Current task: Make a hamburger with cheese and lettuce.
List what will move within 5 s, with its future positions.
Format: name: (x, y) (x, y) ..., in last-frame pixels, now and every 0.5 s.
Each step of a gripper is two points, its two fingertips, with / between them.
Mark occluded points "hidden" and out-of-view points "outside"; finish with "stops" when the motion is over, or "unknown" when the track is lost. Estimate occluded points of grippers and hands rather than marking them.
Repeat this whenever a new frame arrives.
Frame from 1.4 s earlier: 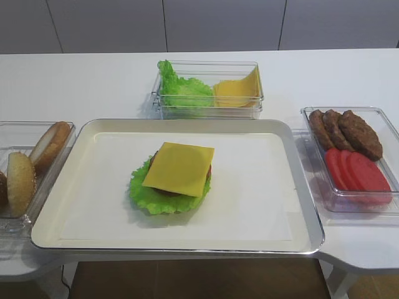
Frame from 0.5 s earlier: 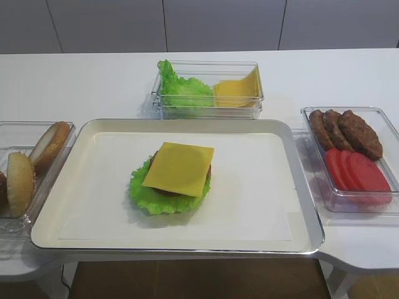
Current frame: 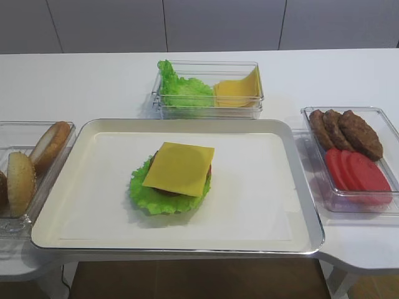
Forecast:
robot's left gripper: outside outside outside outside outside/(5, 164) outside/(18, 165) outside/(25, 168) outside/(34, 174) outside/(26, 176) outside/(27, 179) outside/(25, 180)

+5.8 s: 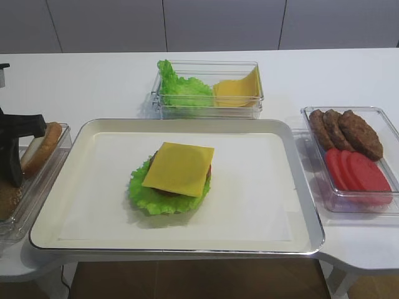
sesame top bun: (6, 189) (8, 180) (11, 172) (32, 158) (53, 145) (83, 126) (139, 98) (161, 107) (170, 120) (178, 130) (182, 137)
robot's left gripper: outside/(13, 182) outside/(16, 166) (1, 162)/(19, 159) outside/(15, 141) (21, 141)/(38, 136) (72, 126)/(86, 119) (132, 96)/(142, 85) (151, 114)/(159, 104) (172, 134)/(180, 125) (172, 138)/(180, 129) (174, 145)/(182, 136)

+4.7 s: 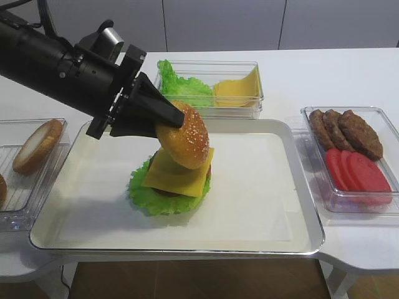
sesame top bun: (182, 135) (182, 139) (183, 144) (183, 148) (182, 151) (181, 153) (181, 157) (183, 166) stops
burger stack with cheese and lettuce: (172, 178) (172, 179) (172, 180) (171, 181) (170, 182) (170, 183) (172, 183) (181, 184) stops
robot's left gripper: (172, 137)/(180, 128) (175, 147)/(183, 138) (172, 152)/(180, 143) (171, 152)/(180, 143) (169, 155)/(178, 146) (165, 160)/(175, 150) (158, 167)/(171, 156) (145, 177)/(163, 165) (141, 145)/(161, 133) (93, 134)/(118, 128) (38, 92)/(68, 90)

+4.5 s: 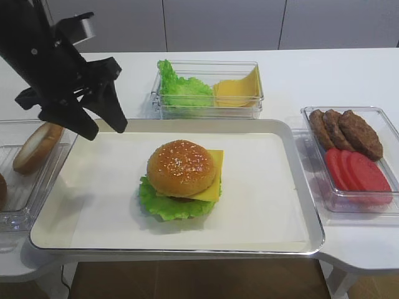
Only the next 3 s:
robot's left gripper: (94, 135)/(119, 129) (41, 95)/(70, 92) outside outside outside stops

